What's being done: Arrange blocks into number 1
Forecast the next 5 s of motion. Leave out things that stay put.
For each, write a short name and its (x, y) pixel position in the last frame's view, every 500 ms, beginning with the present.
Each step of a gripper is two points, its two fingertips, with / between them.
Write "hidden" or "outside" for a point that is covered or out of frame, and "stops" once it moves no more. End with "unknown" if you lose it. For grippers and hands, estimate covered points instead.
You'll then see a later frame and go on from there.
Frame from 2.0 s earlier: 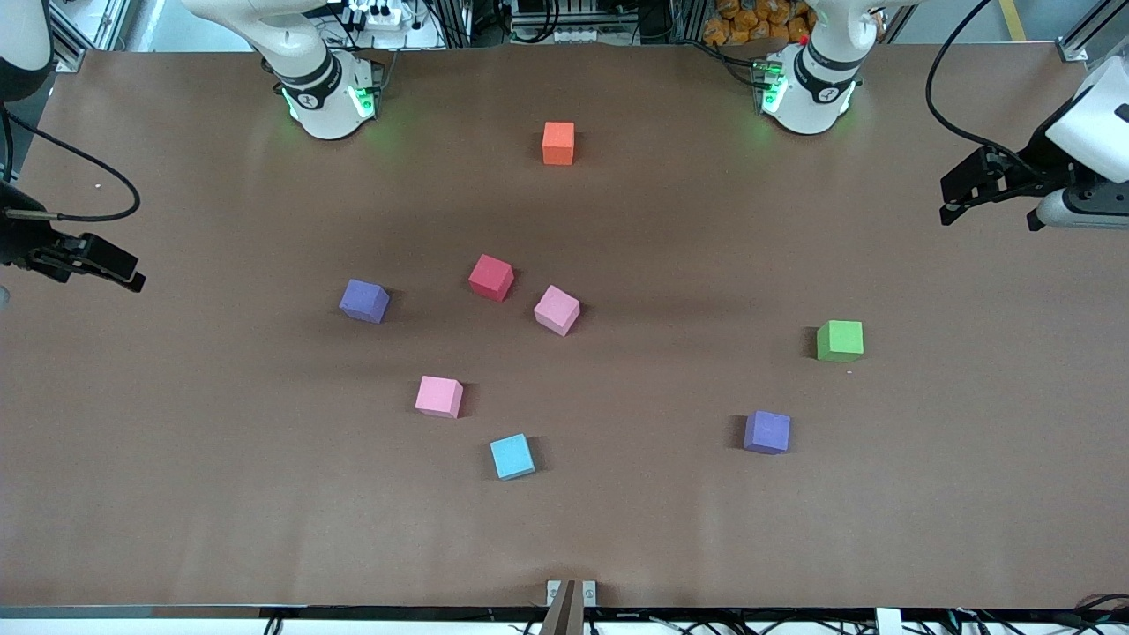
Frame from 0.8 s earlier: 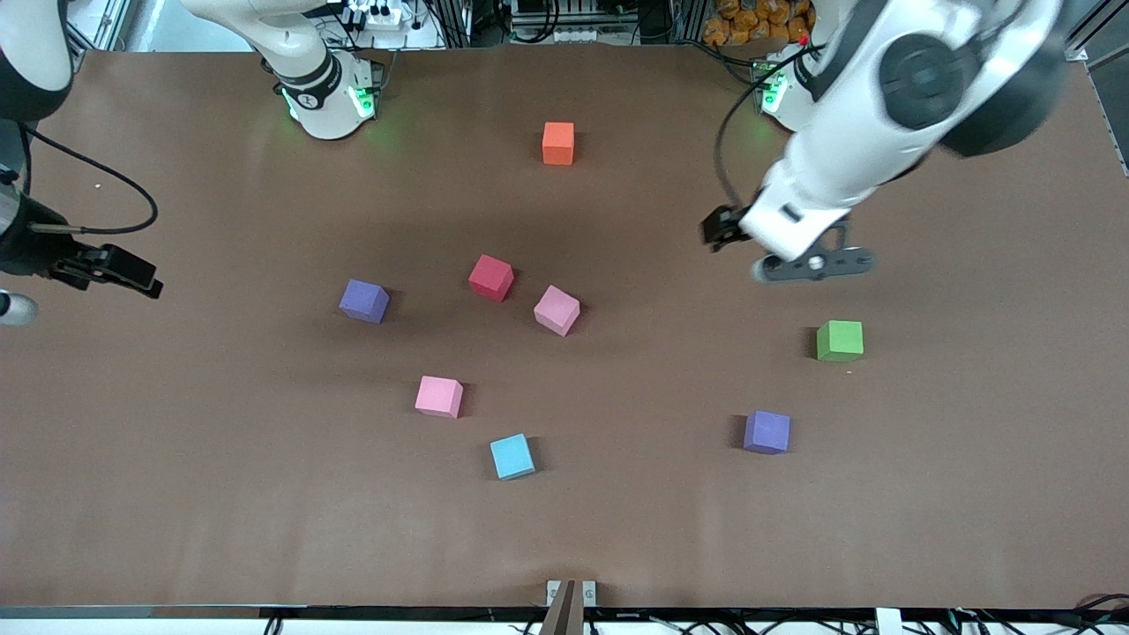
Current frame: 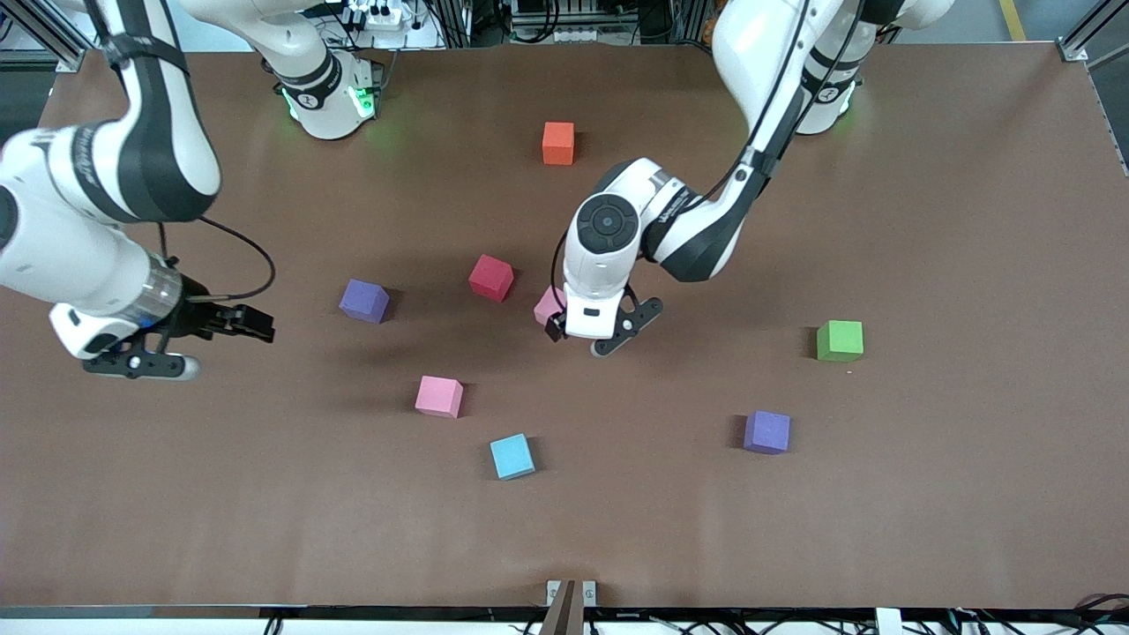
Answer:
robot's left gripper: (564, 333)/(603, 303) (551, 333)/(582, 298) (551, 331)/(578, 296) (548, 322)/(566, 300) (524, 270)/(549, 263) (533, 230)/(559, 229) (538, 213)/(563, 214) (538, 195)/(562, 197) (541, 189)/(565, 191) stops
robot's right gripper: (213, 334)/(269, 336) (272, 336)/(322, 338) (295, 311)/(341, 314) (327, 298)/(372, 305) (330, 297)/(374, 305) (334, 304)/(375, 312) (341, 306)/(372, 312) (344, 308)/(371, 314) (345, 310)/(370, 315) (347, 311)/(372, 315) (355, 304)/(382, 308)

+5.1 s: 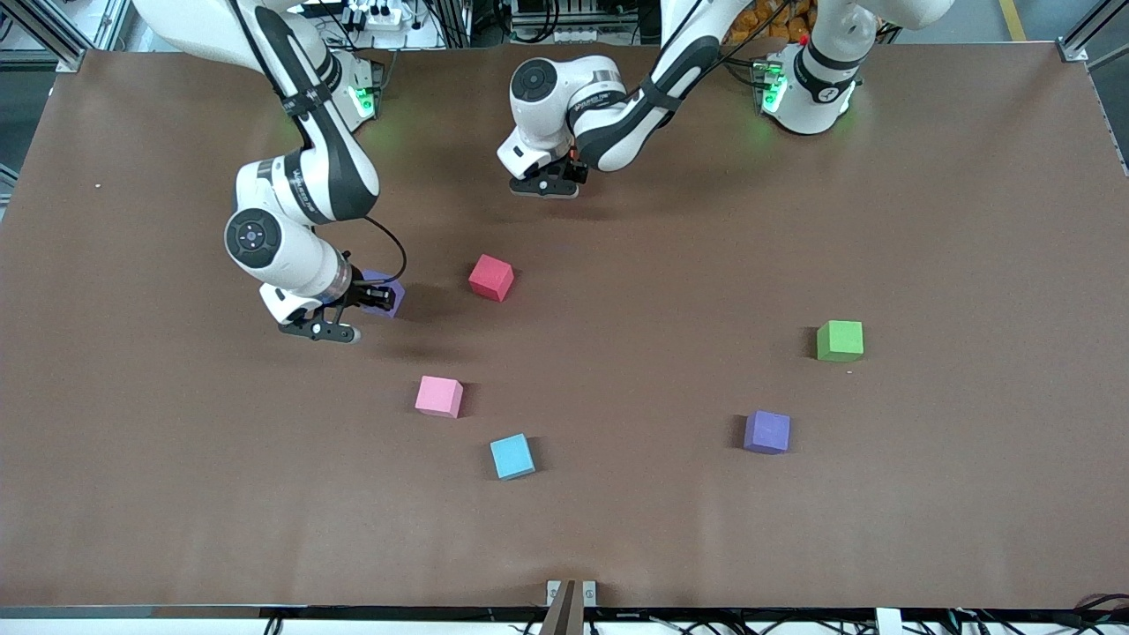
purple block: (381, 295) (392, 290) (414, 279) (451, 268) (492, 258) hidden hidden hidden hidden (559, 201) (559, 201)
purple block: (767, 432) (767, 432) (767, 432) (767, 432) (767, 432) (767, 432) (767, 432) (767, 432) (769, 432) (766, 433) (731, 409)
robot's left gripper: (541, 183)/(569, 185) (526, 185)/(568, 183) (534, 204)/(582, 194) (661, 301)/(713, 289) (762, 361)/(819, 362) (752, 402)/(804, 409) (749, 413)/(799, 419) (754, 428)/(803, 433) (753, 431)/(802, 436) (758, 434)/(786, 437) (725, 414)/(753, 414)
robot's right gripper: (360, 302)/(386, 306) (369, 297)/(395, 300) (389, 289)/(416, 292) (433, 269)/(460, 270) (490, 248)/(517, 249) (526, 230)/(552, 231) (538, 216)/(564, 216) (546, 203)/(571, 202) (539, 202)/(579, 201) (518, 213)/(563, 216) (415, 279)/(461, 293)

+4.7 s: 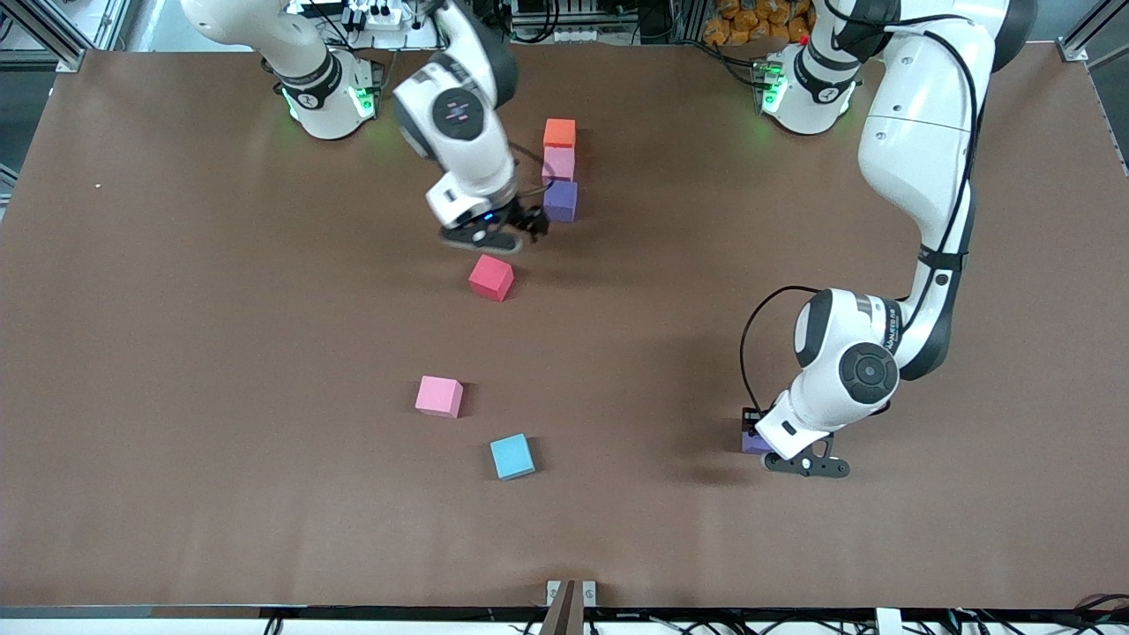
purple block: (762, 434) (718, 399) hidden hidden hidden hidden hidden hidden hidden (556, 228) (556, 228)
robot's left gripper: (752, 433)/(780, 436) (704, 393)/(732, 394) (634, 305)/(660, 305) (567, 248)/(592, 247) (549, 245)/(573, 244) (548, 235)/(571, 234) (542, 229)/(565, 228) (542, 227)/(565, 227) (542, 225)/(565, 226) (532, 223)/(576, 224) (552, 231)/(601, 228)
robot's right gripper: (489, 230)/(534, 237) (387, 295)/(435, 310) (352, 332)/(403, 346) (395, 366)/(442, 380) (407, 333)/(452, 346) (413, 301)/(456, 313) (433, 279)/(476, 290) (441, 271)/(482, 281) (448, 268)/(489, 278) (453, 266)/(493, 277) (466, 264)/(506, 275)

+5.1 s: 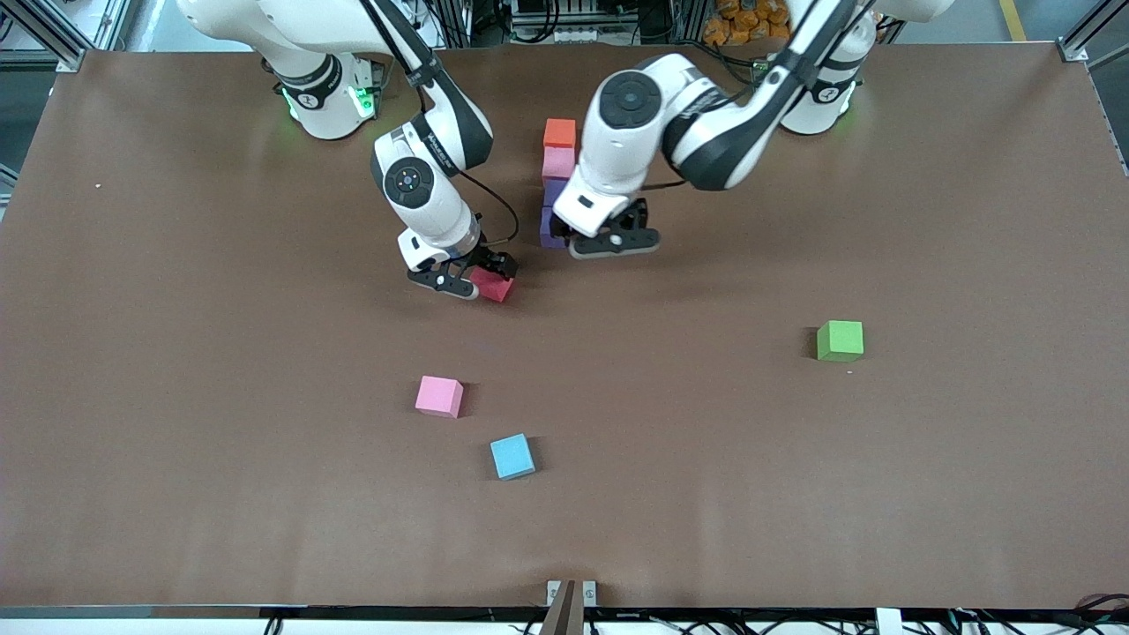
red block: (492, 279) (491, 277) (516, 268) (541, 260) (557, 254) stops
robot's left gripper: (568, 243)/(619, 238) (667, 306)/(719, 292) (794, 337)/(847, 320) (906, 317)/(966, 302) (964, 281)/(1030, 263) (978, 244)/(1052, 232) (986, 231)/(1063, 225) (965, 228)/(1043, 225) (953, 225)/(1031, 225) (956, 214)/(1035, 214) (957, 211)/(1036, 211)
robot's right gripper: (467, 265)/(507, 276) (478, 268)/(509, 276) (507, 266)/(533, 272) (538, 254)/(565, 256) (545, 248)/(573, 249) (533, 253)/(575, 255) (428, 283)/(477, 293) (270, 293)/(327, 305) (158, 289)/(223, 300) (129, 285)/(195, 296) (139, 288)/(205, 298)

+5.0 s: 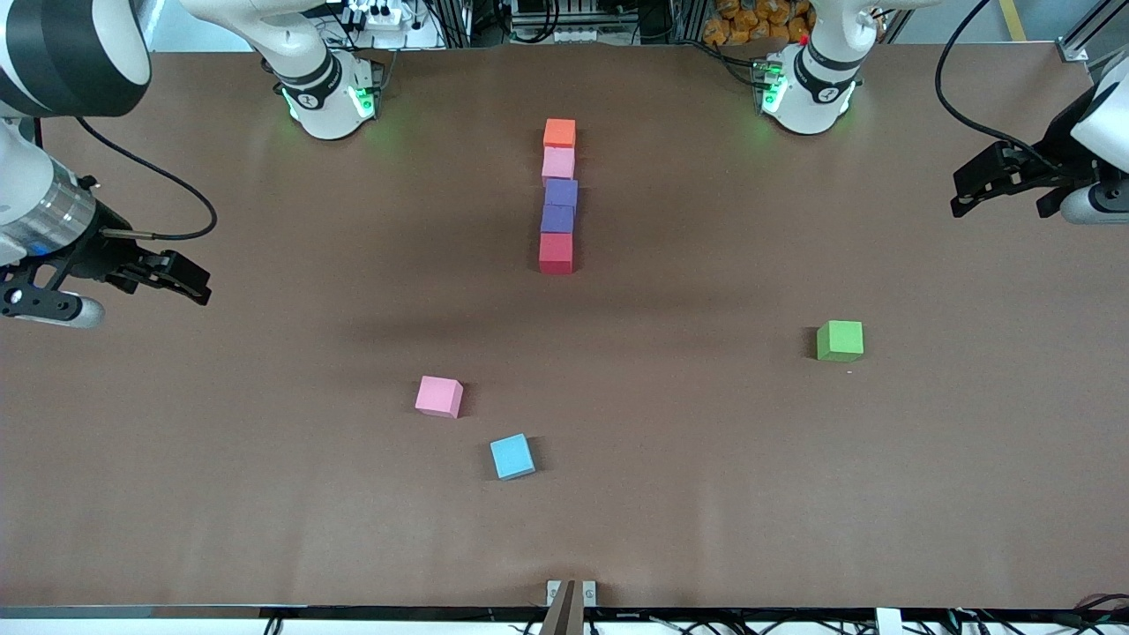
robot's left gripper: (957, 211)/(1036, 211) (957, 211)/(1036, 211) (957, 211)/(1036, 211) (957, 211)/(1036, 211) (957, 211)/(1036, 211) (958, 211)/(1037, 211) (955, 213)/(1034, 212) (932, 213)/(1010, 215) stops
robot's right gripper: (139, 288)/(205, 298) (140, 289)/(206, 300) (137, 284)/(203, 295) (106, 245)/(177, 256) (100, 229)/(172, 240) (101, 229)/(173, 240) (101, 229)/(173, 240) (101, 229)/(173, 240) (102, 229)/(174, 240) (98, 229)/(170, 240) (81, 244)/(153, 251)

